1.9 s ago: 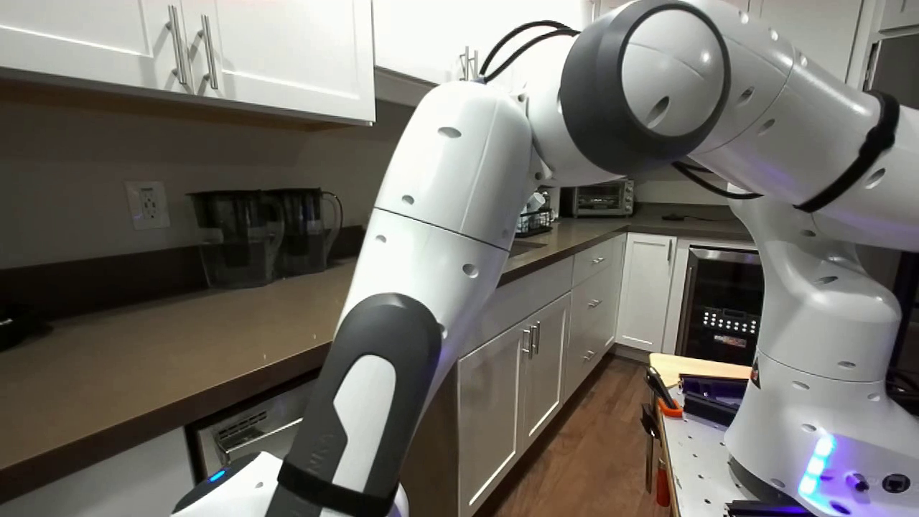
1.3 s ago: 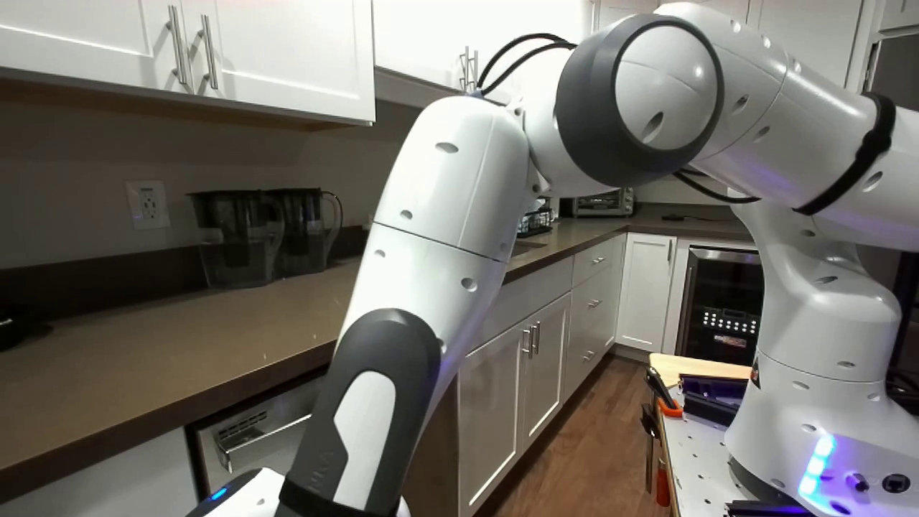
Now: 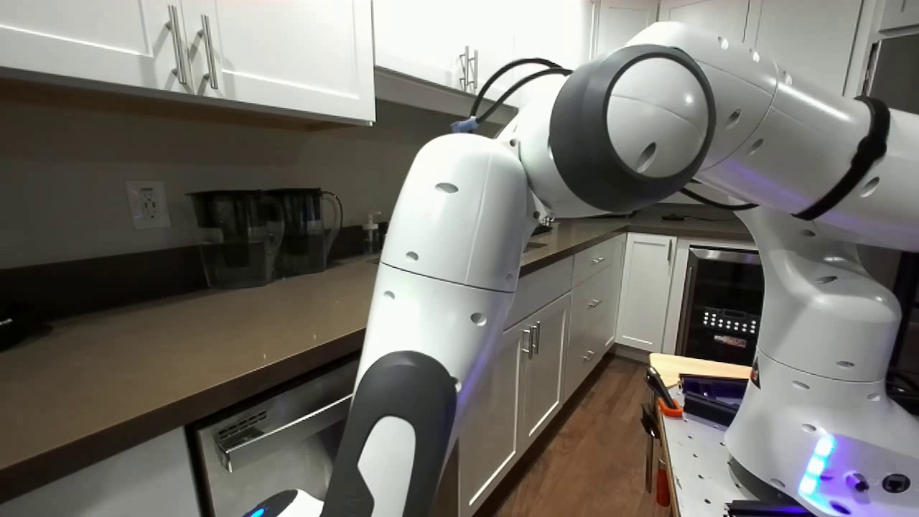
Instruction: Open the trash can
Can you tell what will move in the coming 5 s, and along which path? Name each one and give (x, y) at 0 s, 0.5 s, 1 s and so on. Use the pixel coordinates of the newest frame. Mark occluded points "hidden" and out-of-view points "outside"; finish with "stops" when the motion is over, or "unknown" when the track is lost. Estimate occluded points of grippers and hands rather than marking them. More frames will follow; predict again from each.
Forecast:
white trash can lid: hidden hidden hidden hidden hidden hidden hidden hidden (381, 513) (369, 497) (356, 478)

